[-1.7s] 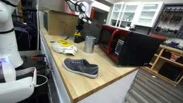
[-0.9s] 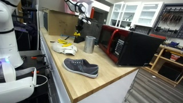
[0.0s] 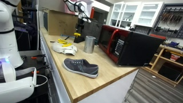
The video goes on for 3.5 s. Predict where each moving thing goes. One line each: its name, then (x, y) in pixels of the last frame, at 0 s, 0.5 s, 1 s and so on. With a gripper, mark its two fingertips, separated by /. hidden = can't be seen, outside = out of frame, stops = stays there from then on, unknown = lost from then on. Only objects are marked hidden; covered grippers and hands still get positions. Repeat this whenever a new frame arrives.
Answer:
gripper: (81, 32)/(77, 32) (81, 30)/(77, 30) (81, 27)/(76, 26) (80, 25)/(73, 22) (80, 23)/(73, 20) (83, 25)/(77, 22) stops

